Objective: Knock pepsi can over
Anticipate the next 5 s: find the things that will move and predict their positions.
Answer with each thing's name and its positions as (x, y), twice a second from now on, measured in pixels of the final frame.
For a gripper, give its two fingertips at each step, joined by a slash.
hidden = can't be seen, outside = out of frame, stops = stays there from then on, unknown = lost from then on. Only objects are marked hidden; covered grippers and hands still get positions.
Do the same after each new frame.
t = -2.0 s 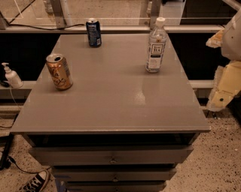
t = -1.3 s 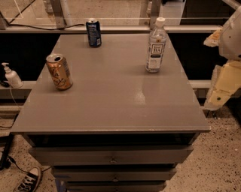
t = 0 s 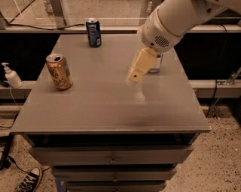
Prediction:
robot gripper with yellow fingers: (130, 83)/(138, 33) (126, 80)/(136, 31) (115, 70)/(127, 29) (102, 58)/(114, 26) (93, 49)/(104, 23) (92, 48)/(100, 23) (92, 45)/(99, 23) (88, 40)/(95, 21) (82, 37)/(91, 20) (83, 36)/(88, 24) (87, 32)/(89, 25)

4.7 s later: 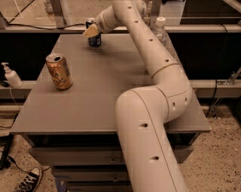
blue pepsi can: (94, 33) (96, 29) (96, 27) (94, 26) (92, 32) (95, 42) (107, 50) (112, 58) (113, 66) (111, 69) (108, 71)
robot gripper with yellow fingers: (84, 35)/(88, 27) (88, 31)/(90, 24) (88, 29)/(90, 22) (86, 29)/(88, 21) (84, 36)/(86, 28) (88, 48)/(90, 38) (102, 58)/(103, 47) (108, 66)/(109, 55) (110, 74)/(111, 62) (109, 79)/(109, 66) (105, 81)/(106, 68)

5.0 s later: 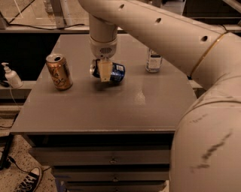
blue pepsi can: (108, 71) (106, 71) (101, 73) (98, 74) stops
robot gripper with yellow fingers: (105, 81)/(106, 68) (103, 81)/(104, 68) (103, 86)/(103, 64) (104, 91)/(103, 61) (105, 90)/(104, 60) (108, 84)/(109, 52) (117, 77)/(118, 37) (125, 73)/(124, 25) (123, 75)/(120, 27) (144, 68)/(133, 18) (165, 62)/(147, 8)

